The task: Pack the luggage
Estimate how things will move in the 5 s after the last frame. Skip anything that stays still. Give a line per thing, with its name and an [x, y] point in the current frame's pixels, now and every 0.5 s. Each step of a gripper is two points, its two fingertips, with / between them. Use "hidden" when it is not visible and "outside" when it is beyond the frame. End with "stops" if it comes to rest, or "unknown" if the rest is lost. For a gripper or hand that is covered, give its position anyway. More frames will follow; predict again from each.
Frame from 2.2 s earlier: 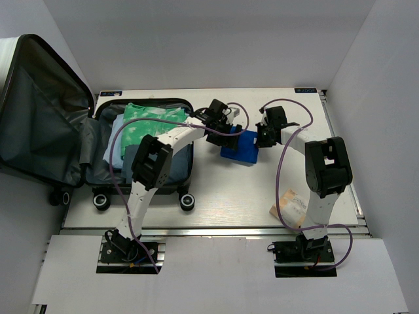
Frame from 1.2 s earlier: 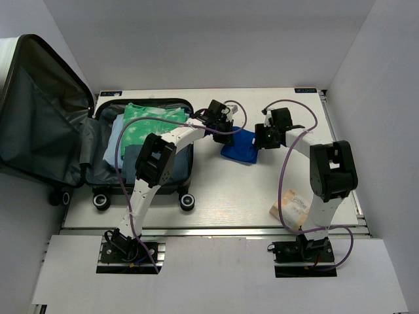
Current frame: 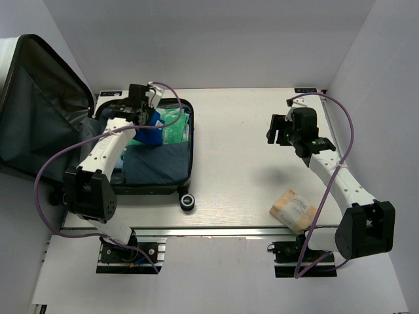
folded royal blue garment: [149, 128] [124, 124] [116, 121] [114, 120] stops
orange and white tissue pack: [294, 211] [294, 211] [294, 211] [294, 211] [294, 211] [294, 211] [294, 211] [294, 211] [294, 211] [276, 188] [256, 160]
robot's left gripper: [138, 123]/[140, 123] [109, 122]/[110, 122] [101, 119]/[102, 119] [98, 119]/[99, 119] [82, 106]/[104, 109] [99, 114]/[119, 115] [102, 115]/[122, 115] [104, 105]/[124, 103] [178, 126]/[194, 124] [199, 145]/[216, 147] [202, 153]/[218, 155]
robot's right gripper: [268, 135]/[284, 135] [268, 136]/[283, 137] [268, 141]/[284, 142] [270, 142]/[286, 142] [270, 141]/[287, 142] [271, 143]/[288, 144] [271, 145]/[287, 146] [281, 154]/[301, 162] [287, 198]/[305, 212] [271, 198]/[290, 209] [243, 146]/[259, 154]

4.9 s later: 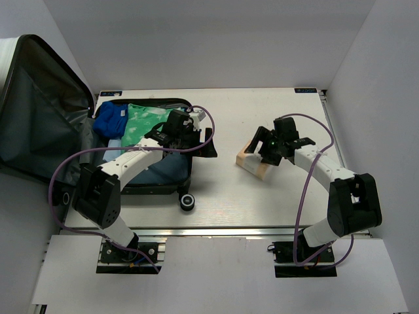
orange and white tissue pack: [256, 160] [256, 159] [252, 166] [249, 174] [249, 176] [248, 178] [243, 176] [228, 163] [170, 151] [139, 150] [127, 159]
robot's left gripper: [200, 153]/[217, 155] [222, 159]/[237, 159] [236, 161]/[250, 158] [229, 159]/[244, 158] [220, 162]/[236, 162] [227, 175]/[242, 174] [234, 176]/[237, 176] [223, 157]/[228, 158] [163, 140]/[169, 140] [116, 141]/[121, 141] [113, 148]/[116, 147]
robot's right gripper: [246, 151]/[261, 160] [258, 126]/[274, 134] [254, 161]/[265, 168] [251, 171]/[262, 177] [252, 171]/[263, 175] [249, 179]/[258, 183] [250, 181]/[252, 182] [240, 163]/[241, 164] [180, 147]/[182, 147] [132, 152]/[133, 151] [126, 167]/[135, 163]

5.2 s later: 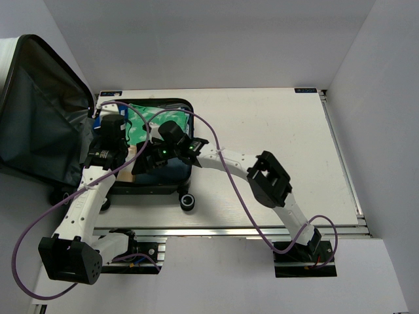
orange and white tissue pack: [122, 164] [112, 164] [112, 164] [111, 162] stops
robot's left gripper: [113, 140]/[113, 140] [96, 150]/[119, 141] [103, 168]/[123, 157] [104, 166]/[120, 158] [102, 159]/[111, 155] [101, 153]/[111, 152] [105, 160]/[115, 160] [107, 144]/[129, 137] [104, 150]/[124, 139] [109, 160]/[127, 148] [77, 107]/[102, 95]
robot's right gripper: [131, 173]/[144, 168] [154, 154]/[163, 147] [168, 166]/[179, 160] [195, 168]/[208, 163] [207, 162]/[222, 158] [209, 162]/[224, 158] [209, 162]/[223, 159] [208, 162]/[222, 159] [210, 165]/[224, 162] [215, 165]/[230, 162] [216, 163]/[231, 159]

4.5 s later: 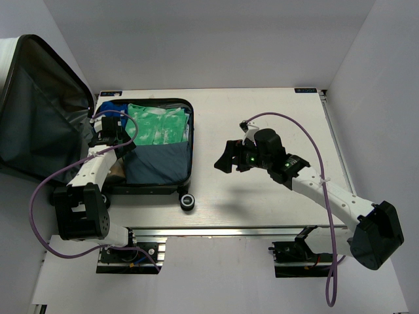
space-print wheeled suitcase: [93, 128] [93, 128] [93, 128] [93, 128] [94, 127] [106, 126] [131, 136] [137, 140] [138, 140] [150, 140] [192, 139]
robot's left gripper: [109, 160]/[127, 148] [77, 107]/[102, 95] [17, 92]/[49, 86] outside/[18, 80] outside [43, 72]/[48, 71] [187, 105]/[203, 109] [151, 80]/[177, 75] [72, 117]/[90, 103] [78, 140]/[90, 122] [128, 136]/[144, 123]
robot's right gripper: [215, 165]/[230, 162] [216, 163]/[231, 159] [215, 171]/[230, 168] [215, 176]/[229, 173] [215, 176]/[230, 172] [215, 176]/[230, 173] [218, 176]/[233, 174] [224, 174]/[241, 173] [219, 173]/[235, 170] [222, 171]/[238, 169] [236, 129]/[252, 132]

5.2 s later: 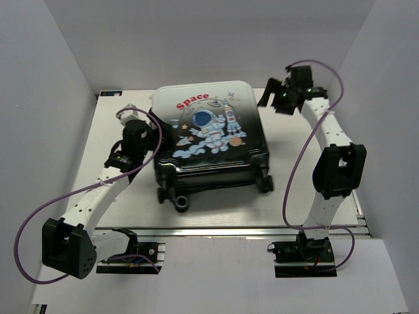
space-print wheeled suitcase: [211, 139] [223, 140] [228, 141] [225, 140] [216, 133] [217, 129] [218, 127] [220, 126] [223, 123] [224, 121] [228, 118]
robot's left gripper: [155, 140]/[172, 129] [154, 126]/[175, 115] [153, 89]/[172, 84] [165, 112]/[180, 109] [143, 151]/[155, 145] [148, 167]/[163, 161] [143, 160]/[158, 150] [151, 156]/[163, 148] [164, 143]/[167, 140] [163, 142]/[169, 138] [158, 141]/[171, 135]
robot's right gripper: [257, 106]/[274, 111] [307, 108]/[327, 119] [276, 162]/[293, 164] [257, 181]/[272, 182] [268, 141]/[287, 144] [265, 104]/[283, 105] [270, 115]/[290, 114] [241, 174]/[254, 166] [249, 185]/[268, 181] [244, 171]/[262, 168] [244, 170]/[262, 168]

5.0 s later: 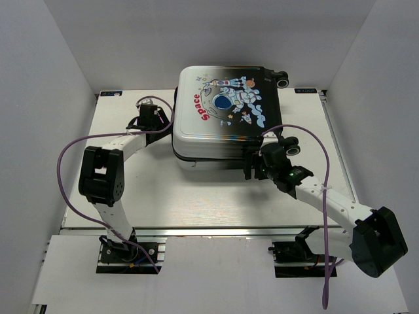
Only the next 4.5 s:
space-print wheeled suitcase: [228, 118] [228, 122] [227, 127] [227, 128] [227, 128] [228, 127] [230, 126] [230, 124] [227, 121] [225, 118]
robot's left gripper: [159, 140]/[173, 133] [170, 139]/[174, 137] [159, 165]/[175, 157] [155, 173]/[173, 164] [153, 158]/[170, 147] [161, 165]/[177, 155] [177, 153]/[180, 151] [178, 150]/[180, 148] [175, 147]/[178, 145] [170, 139]/[173, 138]
robot's right gripper: [244, 170]/[262, 167] [245, 167]/[264, 165] [252, 169]/[272, 167] [251, 169]/[270, 166] [251, 166]/[271, 164] [254, 163]/[274, 162] [258, 176]/[278, 174] [258, 165]/[264, 165] [288, 158]/[288, 158] [282, 151]/[292, 151]

